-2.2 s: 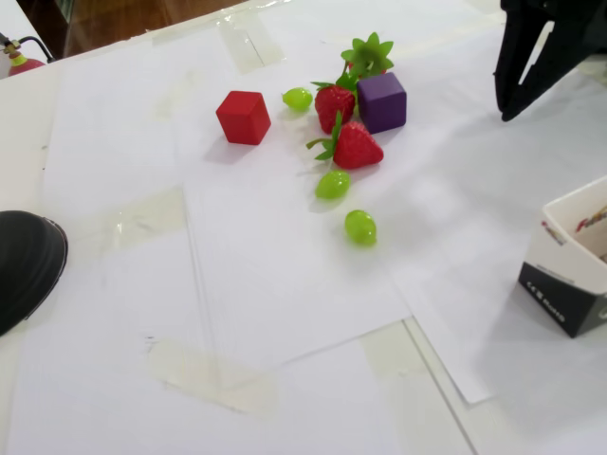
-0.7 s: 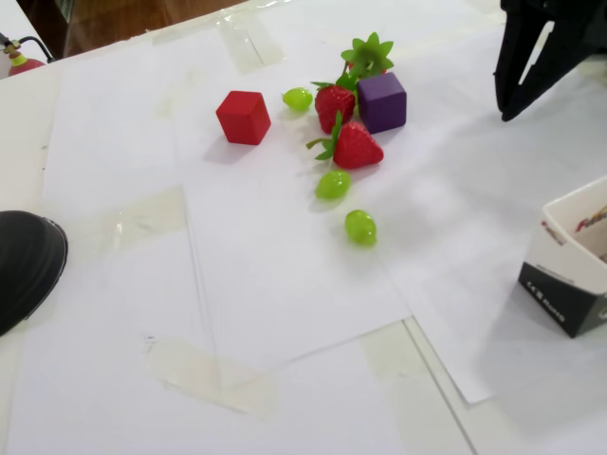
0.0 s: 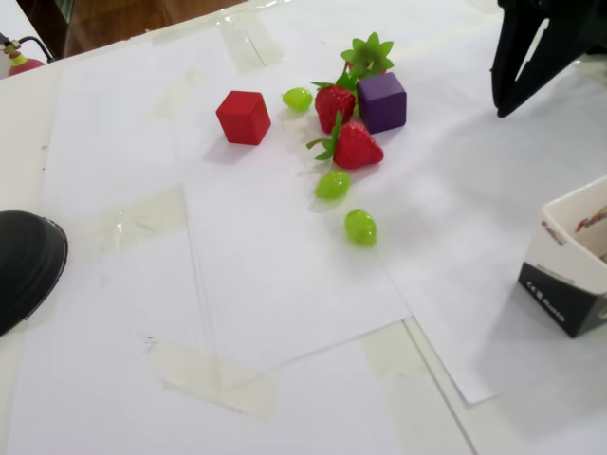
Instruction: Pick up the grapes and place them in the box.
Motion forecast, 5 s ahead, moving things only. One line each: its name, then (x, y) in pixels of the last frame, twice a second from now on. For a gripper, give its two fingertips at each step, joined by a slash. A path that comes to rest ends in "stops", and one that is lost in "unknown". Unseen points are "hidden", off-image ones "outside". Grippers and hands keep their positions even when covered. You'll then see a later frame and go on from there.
green grape: (360, 227) (360, 227) (360, 227) (360, 227) (360, 227) (364, 227) (380, 226) (425, 186) hidden hidden (605, 259)
black gripper: (496, 107)/(501, 117) (462, 30)/(468, 41) (380, 86)/(388, 98) (348, 173)/(381, 187) (320, 207)/(384, 233) (339, 222)/(385, 243) (363, 231)/(389, 246) (410, 199)/(431, 210) (514, 186)/(524, 202) (583, 170)/(604, 191) (450, 120)/(543, 140)

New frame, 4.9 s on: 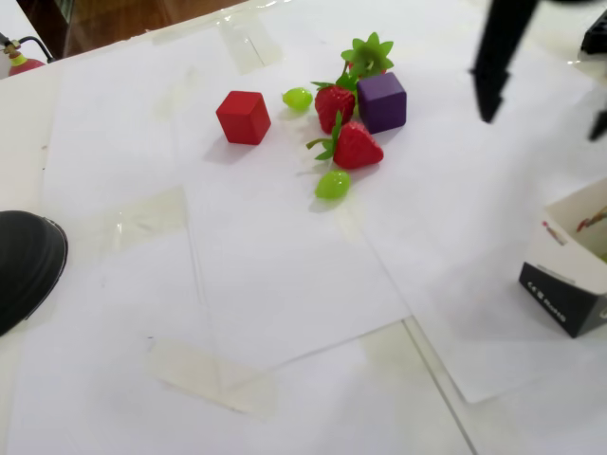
green grape: (333, 185) (333, 185) (335, 185) (337, 186) (326, 219) (320, 254) (335, 294) (347, 325) (345, 322) (345, 322) (347, 327)
black gripper: (487, 121)/(592, 140) (302, 116)/(346, 137) (308, 148)/(346, 171) (314, 181)/(345, 205) (300, 191)/(339, 220) (290, 209)/(338, 246) (296, 261)/(357, 313) (303, 300)/(372, 362) (317, 289)/(371, 338) (329, 303)/(372, 345) (326, 314)/(363, 353)

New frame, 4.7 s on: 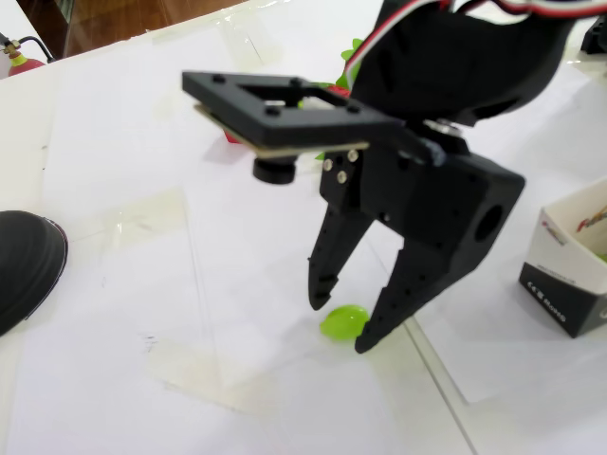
green grape: (345, 322) (348, 330) (351, 337) (401, 231) (605, 155) (593, 237) hidden hidden hidden hidden hidden
white and black cardboard box: (586, 256) (586, 256) (586, 256) (586, 256) (586, 256) (580, 246) (575, 238) (571, 230) stops
black gripper: (316, 309)/(359, 353) (332, 317)/(365, 353) (349, 324)/(370, 354) (393, 222)/(427, 242) (605, 137)/(605, 161) outside outside (292, 53)/(318, 75) (282, 78)/(296, 104) (288, 92)/(298, 115) (292, 99)/(303, 121)

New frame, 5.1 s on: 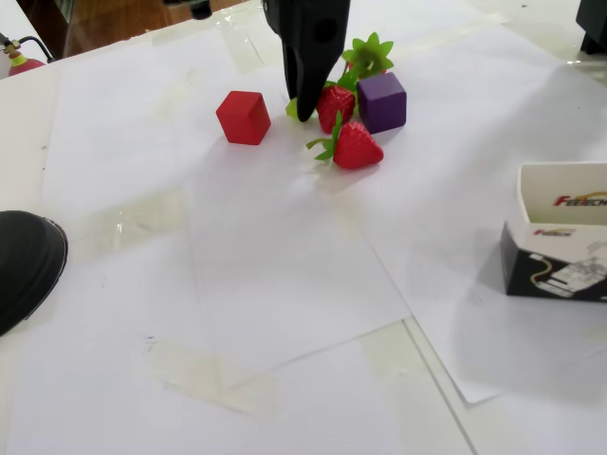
green grape: (301, 108) (295, 15) (476, 118) (585, 179) hidden hidden hidden hidden hidden hidden hidden
black gripper: (293, 100)/(303, 121) (283, 9)/(310, 34) (453, 114)/(496, 140) (514, 148)/(589, 175) (388, 57)/(473, 81) (320, 43)/(354, 63) (338, 72)/(368, 91) (342, 78)/(370, 99) (349, 84)/(370, 103) (344, 84)/(363, 104) (341, 84)/(359, 105)

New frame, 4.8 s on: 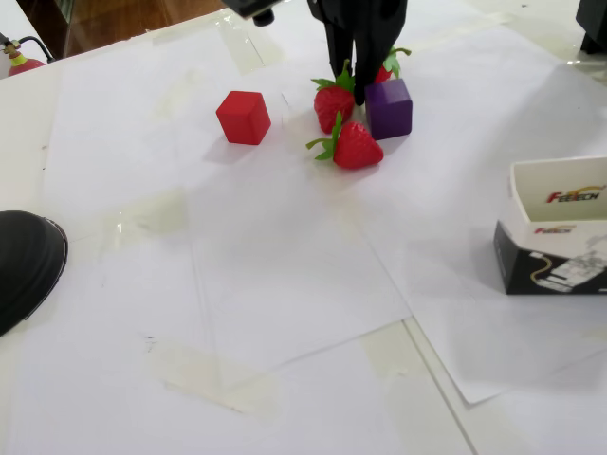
green grape: (350, 86) hidden hidden (603, 165) (590, 221) stops
green grape: hidden hidden hidden hidden hidden hidden hidden hidden (400, 96) (405, 99) (405, 83)
black gripper: (341, 84)/(359, 105) outside outside (569, 145)/(603, 167) (468, 124)/(576, 151) (427, 108)/(511, 131) (386, 92)/(446, 112) (365, 85)/(408, 105) (376, 93)/(410, 117) (386, 97)/(407, 118) (389, 88)/(404, 102)

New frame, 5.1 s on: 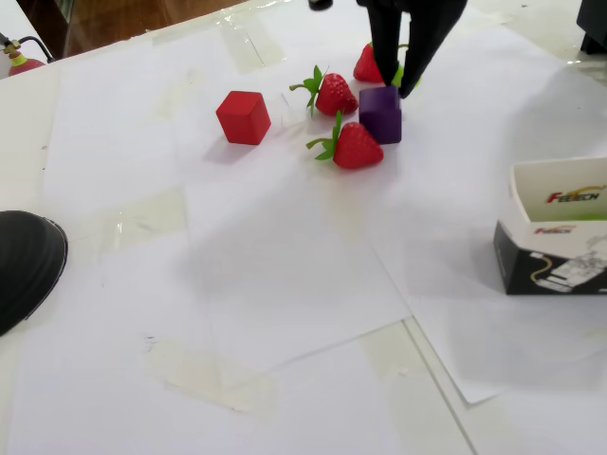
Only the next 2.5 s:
green grape: (405, 79) (494, 31) (531, 151) (561, 224) (572, 225) (572, 225)
black gripper: (389, 85)/(403, 98) (474, 50)/(499, 60) (506, 128)/(566, 150) (539, 133)/(599, 156) (516, 61)/(534, 72) (451, 45)/(455, 56)

